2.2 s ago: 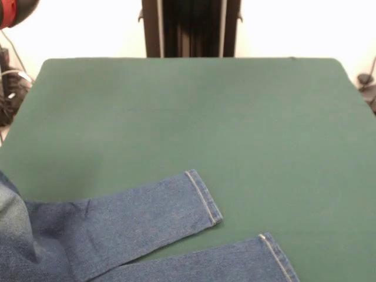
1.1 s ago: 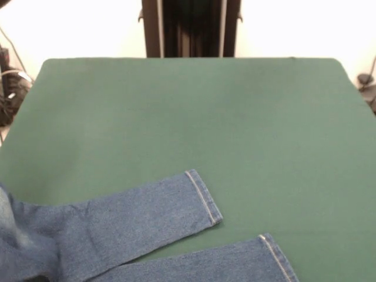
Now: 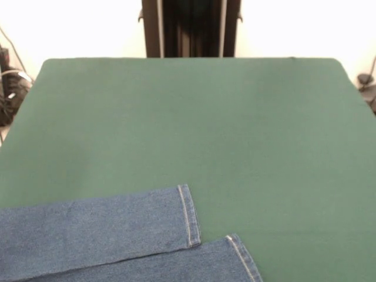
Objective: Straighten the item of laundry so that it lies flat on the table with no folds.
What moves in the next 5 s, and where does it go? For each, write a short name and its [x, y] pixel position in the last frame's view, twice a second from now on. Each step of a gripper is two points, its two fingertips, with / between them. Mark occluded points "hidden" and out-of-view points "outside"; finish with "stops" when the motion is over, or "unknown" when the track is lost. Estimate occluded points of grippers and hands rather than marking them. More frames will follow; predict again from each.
gripper: outside outside outside outside [26, 157]/outside [20, 138]/outside [51, 132]/[8, 138] [91, 147]/[57, 160] [118, 185]/[87, 200] [138, 222]/[111, 239] [166, 224]/[144, 242]

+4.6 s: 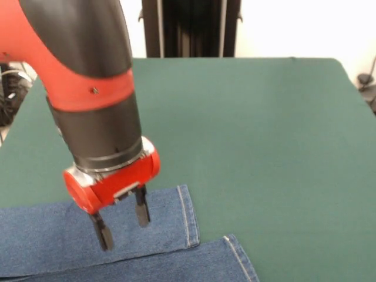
blue jeans: [103, 245] [103, 245] [102, 245] [102, 245] [101, 246] [100, 246] [100, 246] [100, 246] [99, 246] [98, 247] [90, 254]
gripper: [145, 226]/[118, 243] [168, 218]/[147, 236] [159, 195]/[139, 210] [154, 201]/[133, 216] [151, 211]/[129, 226] [138, 217]/[133, 220] [136, 211]/[136, 211] [136, 212]/[136, 212] [150, 204]/[129, 218] [151, 205]/[129, 219] [147, 243]/[122, 258]

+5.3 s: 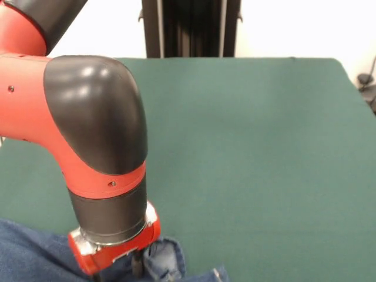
blue jeans: [79, 262] [73, 264] [73, 265] [73, 265] [74, 264] [77, 260] [83, 254] [93, 248] [101, 250] [108, 250] [115, 249]
gripper: [138, 275]/outside outside outside outside outside [131, 276]/[131, 276] [138, 265]/[138, 265] [155, 246]/[155, 246] [174, 241]/[174, 241] [189, 242]/[189, 242] [205, 240]/[205, 240]

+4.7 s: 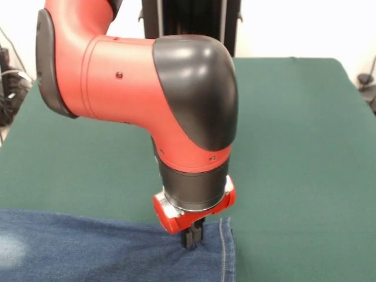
blue jeans: [110, 250] [119, 248] [125, 242] [124, 243] [122, 245] stops
gripper: [195, 242]/[195, 242] [208, 236]/[208, 236] [222, 213]/[222, 213] [233, 208]/[233, 208] [279, 184]/[279, 184] [329, 157]/[329, 157] [298, 171]/[298, 171] [223, 206]/[223, 206] [145, 239]/[145, 239] [107, 254]/[104, 255] [120, 244]/[91, 249]

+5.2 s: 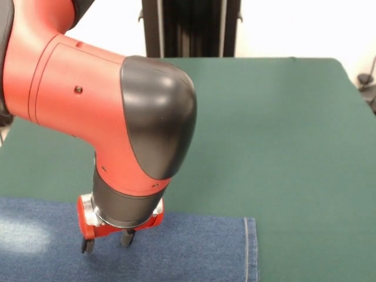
blue jeans: [122, 245] [122, 245] [122, 245] [116, 244] [113, 244] stops
gripper: [122, 244]/[94, 249] [135, 247]/[106, 253] [145, 250]/[115, 256] [95, 235]/[67, 239] [89, 238]/[62, 241] [88, 243]/[62, 245] [65, 244]/[59, 244] [62, 245]/[62, 245] [64, 246]/[59, 246] stops

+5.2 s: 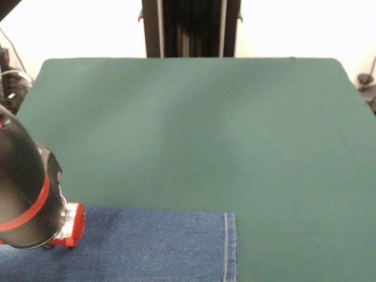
gripper: [66, 246]/[58, 246] [69, 246]/[59, 246] [79, 246]/[63, 246] [132, 246]/[110, 249] [165, 245]/[137, 250] [168, 243]/[139, 248] [198, 225]/[168, 230] [204, 216]/[173, 221] [209, 220]/[179, 226] [227, 225]/[198, 232] [215, 242]/[186, 248]

